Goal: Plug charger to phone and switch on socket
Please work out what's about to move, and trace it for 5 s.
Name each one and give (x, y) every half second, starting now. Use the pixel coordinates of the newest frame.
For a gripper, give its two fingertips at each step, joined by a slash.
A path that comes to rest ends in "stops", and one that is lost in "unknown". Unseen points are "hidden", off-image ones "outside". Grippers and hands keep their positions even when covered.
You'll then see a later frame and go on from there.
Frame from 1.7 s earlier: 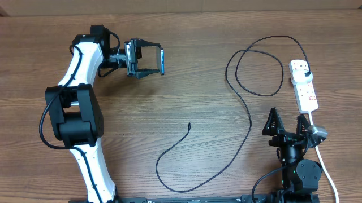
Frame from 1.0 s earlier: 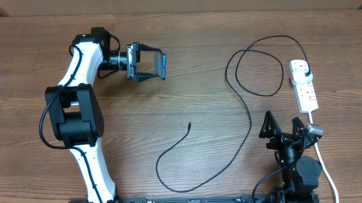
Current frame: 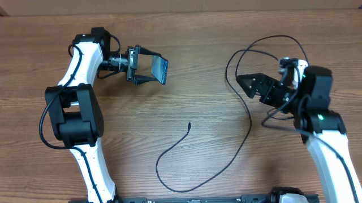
blue-screen smartphone: (159, 70) (168, 77) (176, 84) (184, 91) (192, 96) (196, 98) (198, 99) (200, 100) (199, 92) (194, 76) (192, 60)
robot's left gripper: (158, 76)/(160, 56) (161, 88)/(168, 70) (171, 93)/(180, 76) (179, 99)/(189, 82) (191, 104)/(202, 88) (194, 106)/(206, 89) (198, 108)/(210, 91) (198, 107)/(210, 91) (193, 107)/(210, 86) (175, 75)/(190, 53) (175, 61)/(190, 38)
robot's right gripper: (238, 79)/(255, 84) (220, 84)/(231, 96) (200, 90)/(216, 102) (192, 95)/(211, 105) (194, 95)/(213, 105) (199, 97)/(210, 103) (201, 100)/(208, 103) (206, 101)/(206, 101) (205, 101)/(205, 101) (203, 90)/(203, 90) (197, 59)/(197, 59)

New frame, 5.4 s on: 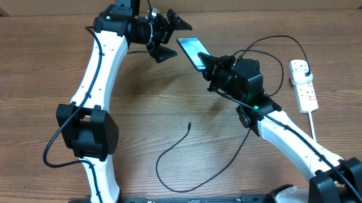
blue-screen smartphone: (195, 54) (196, 52) (196, 51) (195, 51) (194, 52) (193, 52) (193, 53) (184, 58) (168, 66) (152, 74) (150, 72)
robot's left gripper: (178, 52)/(191, 27) (187, 53)/(202, 29) (185, 58)/(199, 32) (186, 55)/(197, 34) (190, 53)/(198, 39) (191, 50)/(195, 42) (193, 45)/(194, 44) (192, 45)/(192, 45) (168, 48)/(168, 48) (159, 63)/(160, 63) (162, 59)/(162, 59)
robot's right gripper: (200, 56)/(200, 56) (200, 54)/(200, 54) (199, 52)/(199, 52) (197, 54)/(197, 54) (195, 55)/(195, 55) (195, 56)/(195, 56) (196, 54)/(195, 57) (200, 42)/(191, 69) (200, 42)/(194, 68) (191, 57)/(199, 74) (207, 48)/(222, 65)

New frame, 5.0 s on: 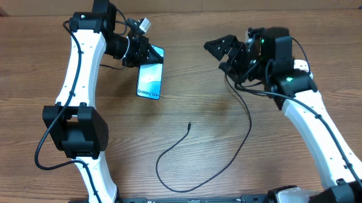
blue-screen smartphone: (150, 72) (153, 66) (153, 65) (153, 64) (154, 62) (154, 61) (154, 61) (154, 61) (154, 58) (155, 48) (131, 33)
black charger cable: (244, 104) (244, 104) (244, 104) (244, 104) (244, 104) (244, 104) (244, 104) (244, 104) (244, 104) (238, 102) (235, 101)
robot's left gripper: (162, 60)/(162, 60) (164, 53)/(164, 53) (164, 52)/(164, 52) (164, 51)/(164, 51) (164, 48)/(164, 48) (164, 48)/(164, 48) (164, 48)/(164, 48) (164, 48)/(164, 48) (164, 46)/(164, 46) (168, 32)/(168, 32) (137, 12)/(137, 12)
robot's right gripper: (207, 48)/(221, 64) (197, 87)/(221, 99) (182, 112)/(208, 121) (178, 121)/(202, 130) (178, 128)/(199, 134) (183, 130)/(192, 132) (185, 130)/(190, 131) (186, 128)/(191, 129) (188, 128)/(188, 128) (156, 108)/(156, 108) (143, 102)/(143, 102)

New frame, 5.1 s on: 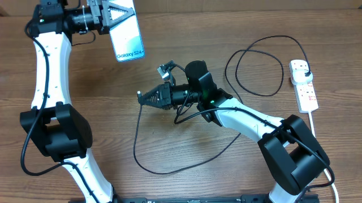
blue-screen smartphone: (125, 30) (125, 28) (132, 28) (138, 30) (137, 32) (137, 33) (137, 33) (137, 33) (137, 34) (138, 35) (138, 38)
robot's left gripper: (132, 12)/(132, 12) (131, 10)/(131, 10) (141, 11)/(141, 11) (145, 13)/(145, 13) (145, 14)/(145, 13) (145, 16)/(145, 16) (145, 16)/(145, 16) (145, 16)/(145, 16) (147, 17)/(147, 17) stops
robot's right gripper: (141, 99)/(141, 99) (140, 80)/(140, 80) (142, 74)/(142, 74) stops

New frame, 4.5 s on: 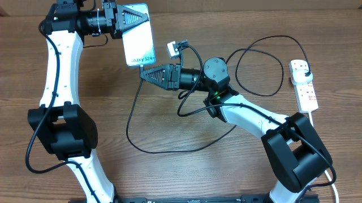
blue-screen smartphone: (138, 35) (138, 38) (137, 41) (135, 44) (130, 51) (144, 60) (167, 82) (166, 90) (164, 99) (166, 104) (170, 107)
black charger cable: (232, 96) (232, 96) (232, 97) (232, 97) (231, 98) (232, 100) (234, 103) (236, 104) (237, 105) stops
robot's left gripper: (147, 18)/(147, 18) (148, 19)/(148, 19) (148, 24)/(148, 24) (139, 28)/(139, 28) (136, 37)/(136, 36) (155, 48)/(155, 48) (177, 71)/(177, 71) (173, 86)/(173, 86) (168, 91)/(168, 91) (172, 95)/(172, 94) (176, 97)/(176, 97)
robot's right gripper: (143, 74)/(143, 74) (143, 75)/(143, 75) (143, 78)/(143, 78) (148, 66)/(151, 69) (168, 74)/(179, 88) (191, 89)/(211, 102) (207, 79)/(229, 91) (208, 82)/(231, 94) stops

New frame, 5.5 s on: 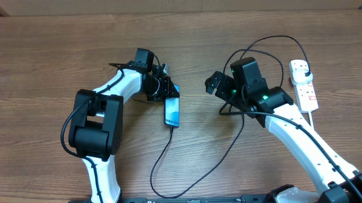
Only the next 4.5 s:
robot's left gripper: (174, 97)/(178, 96) (174, 97)/(180, 95) (171, 97)/(187, 91) (166, 99)/(186, 91) (158, 100)/(180, 94) (138, 102)/(163, 99) (124, 63)/(155, 61) (123, 59)/(154, 57) stops
robot's right gripper: (208, 83)/(231, 94) (208, 83)/(231, 94) (208, 83)/(231, 95) (208, 83)/(231, 95) (208, 85)/(232, 96) (209, 85)/(232, 97) (209, 86)/(232, 98) (209, 87)/(232, 98) (215, 87)/(237, 100) (279, 73)/(297, 93)

